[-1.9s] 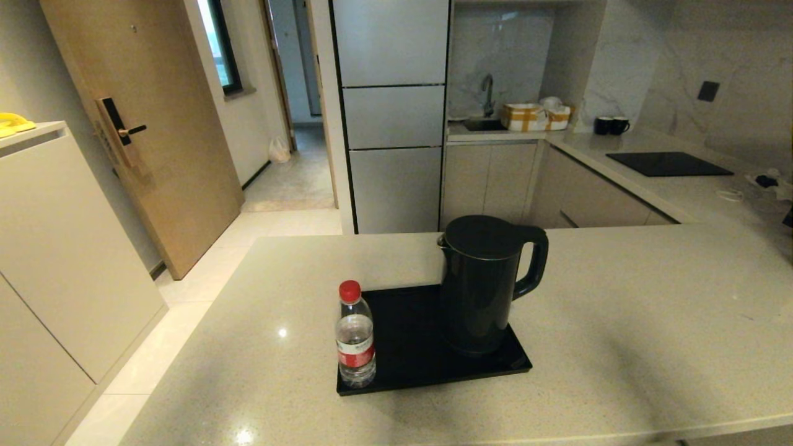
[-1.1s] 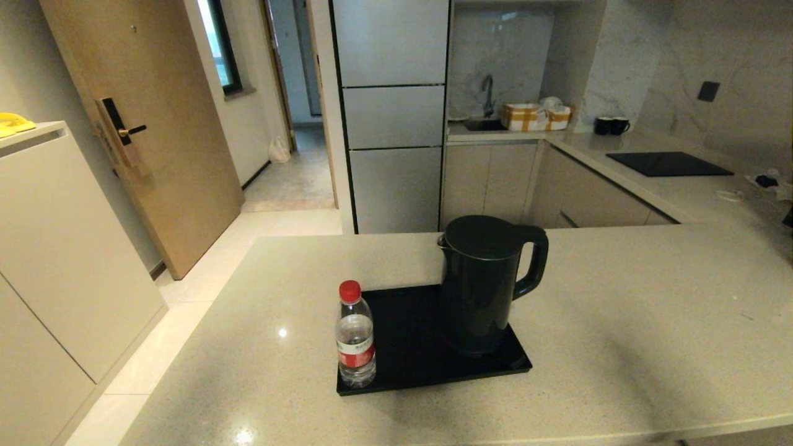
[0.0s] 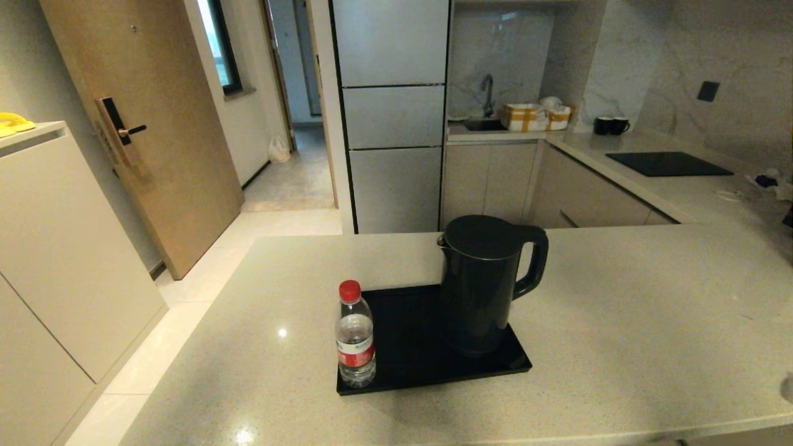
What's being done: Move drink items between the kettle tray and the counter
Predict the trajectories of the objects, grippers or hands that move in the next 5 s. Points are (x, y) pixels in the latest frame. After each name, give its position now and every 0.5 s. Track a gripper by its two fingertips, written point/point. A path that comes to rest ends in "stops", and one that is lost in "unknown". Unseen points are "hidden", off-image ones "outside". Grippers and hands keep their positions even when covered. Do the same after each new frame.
black electric kettle: (484, 284) (484, 284) (484, 284) (484, 284) (484, 284) (484, 284) (484, 284) (484, 284) (494, 264) (531, 242) (558, 256)
robot's right gripper: (771, 377)/(773, 377) (588, 328)/(617, 323) (540, 284)/(578, 276) (527, 275)/(568, 271) (523, 265)/(566, 262) (513, 264)/(557, 260) (518, 268)/(537, 266) (523, 268)/(531, 267) (532, 250)/(540, 250) (560, 221)/(568, 222) (614, 249)/(623, 250)

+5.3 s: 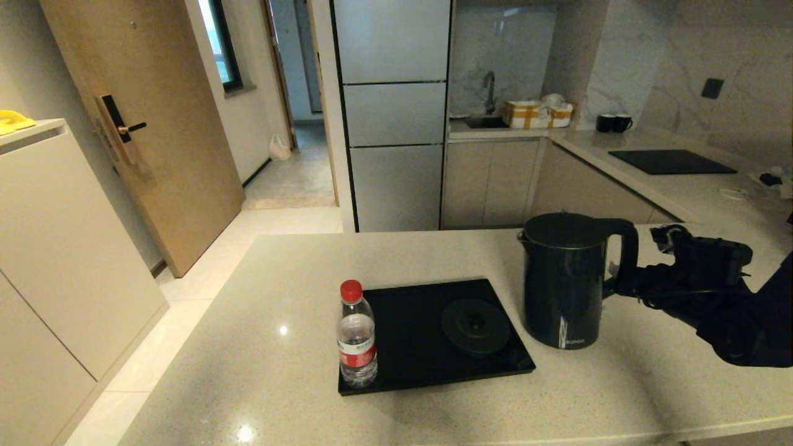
robot's right gripper: (614, 262)/(623, 263) (611, 273)/(619, 274) (608, 279)/(623, 281) (598, 268)/(632, 271) (596, 265)/(637, 268) (595, 269)/(639, 270) (603, 281)/(648, 284) (620, 294)/(667, 297) (688, 260)/(745, 263) outside outside

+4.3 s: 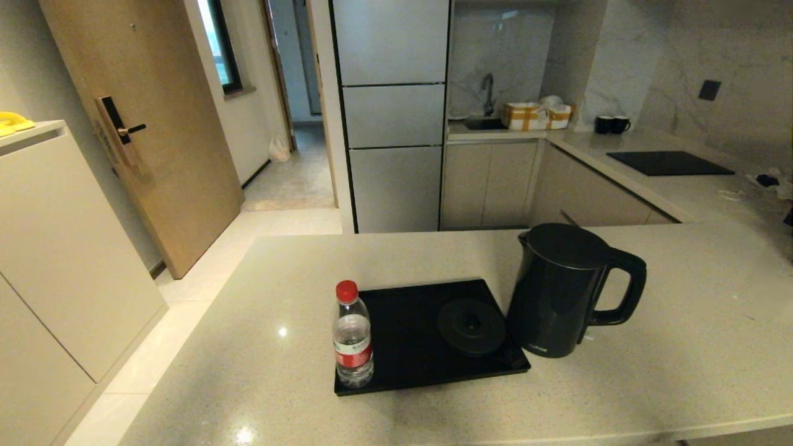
robot's left gripper: outside outside outside outside outside outside outside outside outside (247, 381)/(249, 383) (282, 358)/(284, 359)
robot's right gripper: (790, 270)/outside outside outside outside stops

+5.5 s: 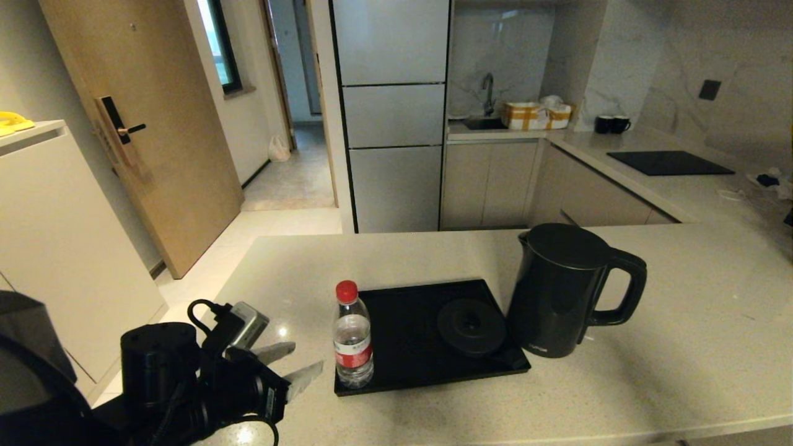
water bottle with red cap: (352, 337) (352, 337) (352, 336) (352, 331) (352, 321) (357, 326) (354, 317) (350, 306) (315, 292) (303, 293) (299, 305)
robot's left gripper: (295, 338)/(323, 356) (315, 332)/(352, 362) (334, 313)/(373, 346) (331, 309)/(372, 339) (342, 321)/(362, 335) (348, 326)/(368, 341) (345, 317)/(365, 331) (339, 306)/(359, 320) (304, 293)/(325, 303) (287, 299)/(308, 307) (282, 309)/(316, 322)

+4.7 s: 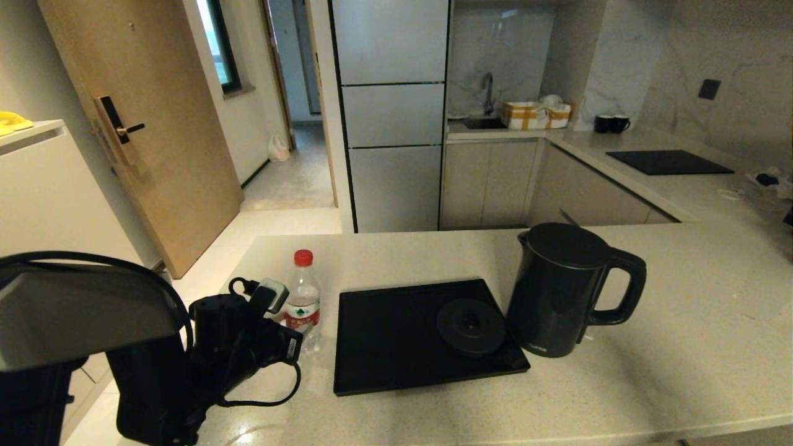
robot's left gripper: (286, 305)/(310, 314) (280, 311)/(317, 326) (268, 323)/(312, 340) (201, 305)/(261, 319) (34, 194)/(104, 194) outside outside outside outside stops

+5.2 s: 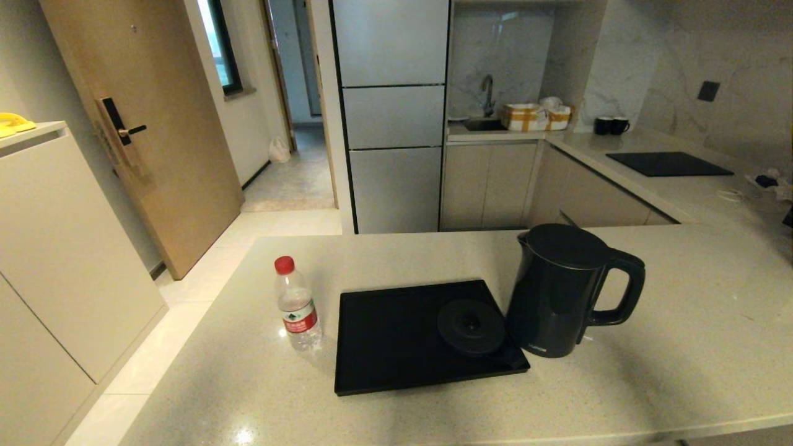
robot's right gripper: outside outside outside outside (777, 388)/(779, 389) (685, 322)/(687, 323) (622, 302)/(623, 302) (608, 299)/(625, 297) (604, 308)/(649, 305) (620, 296)/(678, 297) (607, 284)/(665, 284)

